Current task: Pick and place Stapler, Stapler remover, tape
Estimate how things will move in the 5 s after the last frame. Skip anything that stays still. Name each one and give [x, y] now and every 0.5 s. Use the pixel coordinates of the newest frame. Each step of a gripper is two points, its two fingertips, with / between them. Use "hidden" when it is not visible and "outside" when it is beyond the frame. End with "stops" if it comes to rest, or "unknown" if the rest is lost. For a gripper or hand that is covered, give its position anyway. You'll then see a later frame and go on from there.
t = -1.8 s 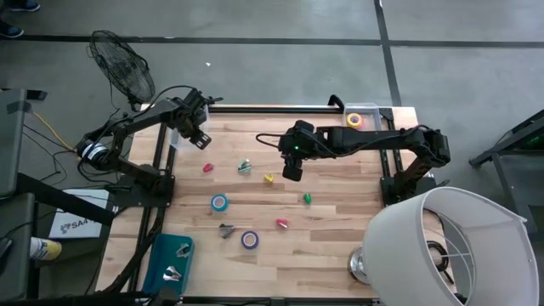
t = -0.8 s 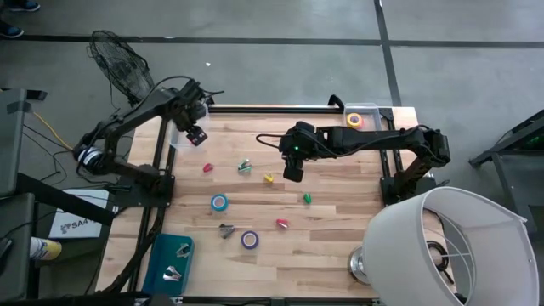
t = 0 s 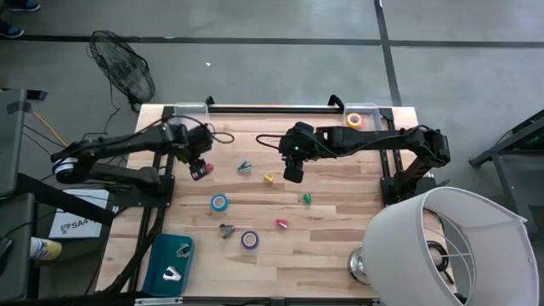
pink mini stapler: [208, 168] [208, 168] [208, 168] hidden hidden hidden hidden [196, 140] stops
robot's left gripper: [197, 155]/[201, 165] [200, 162]/[204, 171] [204, 162]/[209, 171] [207, 164]/[211, 172] [209, 170]/[211, 173] [207, 155]/[209, 159] [191, 139]/[194, 141] [185, 130]/[189, 132] [185, 133]/[189, 135] [182, 128]/[192, 134] [204, 121]/[211, 129]

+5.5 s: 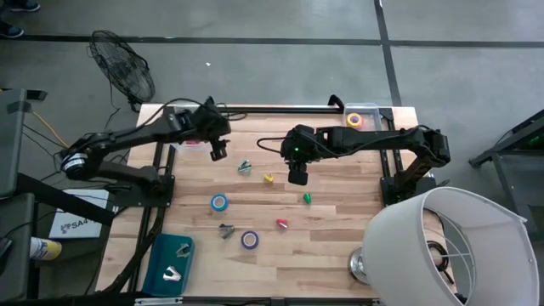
robot's left gripper: [226, 129]/[229, 140] [237, 144]/[239, 160] [244, 154]/[246, 169] [245, 156]/[247, 171] [246, 159]/[249, 173] [247, 162]/[249, 170] [246, 169]/[247, 173] [228, 182]/[229, 186] [217, 201]/[219, 206] [199, 227]/[201, 232] [180, 239]/[180, 244]

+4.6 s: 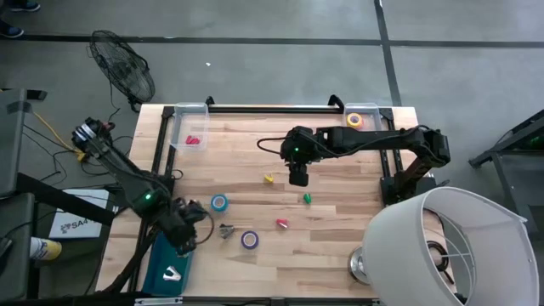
robot's left gripper: [195, 230]/[196, 235] [176, 240]/[176, 246] [173, 249]/[171, 255] [174, 251]/[170, 257] [176, 247]/[166, 262] [187, 226]/[180, 241] [209, 201]/[202, 215] [215, 199]/[207, 211] [217, 203]/[209, 214] [213, 209]/[211, 212] [230, 205]/[229, 207]

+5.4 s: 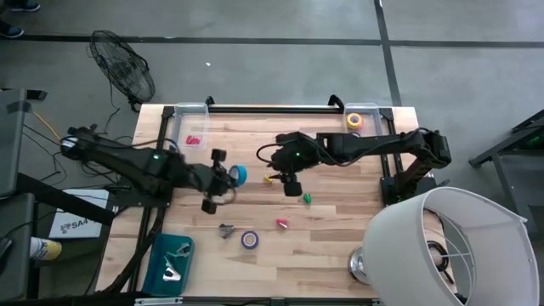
light blue tape roll: [237, 175] [240, 169] [239, 175] [240, 173] [241, 170] [257, 149] [286, 127] hidden hidden hidden hidden
robot's left gripper: [239, 182]/[239, 184] [242, 177]/[241, 179] [241, 182]/[241, 185] [241, 183]/[241, 186] [242, 178]/[242, 182] [234, 141]/[239, 159] [222, 126]/[229, 142] [236, 122]/[237, 138] stops
robot's right gripper: [269, 178]/[268, 168] [246, 169]/[246, 157] [243, 173]/[243, 160] [242, 169]/[242, 158] [243, 162]/[243, 159] [261, 142]/[261, 141] [291, 125]/[292, 123] [326, 105]/[327, 104] [350, 105]/[351, 106] [359, 129]/[360, 130] [364, 136]/[365, 137]

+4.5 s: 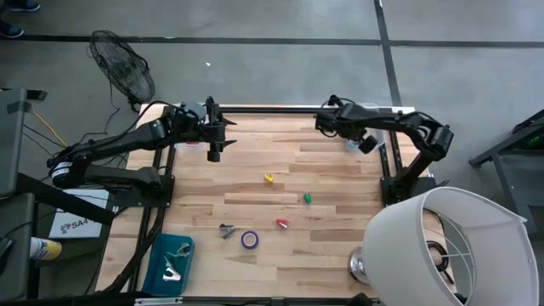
robot's right gripper: [359, 129]/[360, 130] [364, 136]/[365, 137] [363, 135]/[367, 138] [358, 129]/[364, 132] [317, 117]/[324, 116] [291, 138]/[296, 134] [299, 163]/[305, 159] [308, 189]/[317, 182] [309, 203]/[317, 194] [311, 214]/[319, 205] [306, 208]/[314, 201]

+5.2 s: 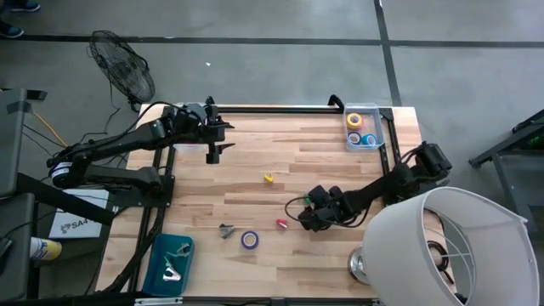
green mini stapler: [307, 198] [307, 198] [307, 198] [307, 198] [301, 197] [282, 179] [271, 154] [264, 135] [259, 124] [257, 119] [255, 119]
robot's left gripper: [234, 129]/[235, 144] [234, 128]/[235, 143] [234, 128]/[235, 143] [234, 128]/[235, 143] [237, 132]/[236, 148] [245, 139]/[242, 155] [249, 130]/[246, 147] [248, 118]/[246, 135] [251, 114]/[248, 131] stops
robot's right gripper: [305, 208]/[313, 202] [304, 205]/[312, 199] [307, 202]/[313, 198] [309, 201]/[311, 199] [305, 201]/[307, 200] [280, 184]/[281, 183] [267, 157]/[268, 155] [265, 137]/[266, 134] [258, 126]/[258, 123] stops

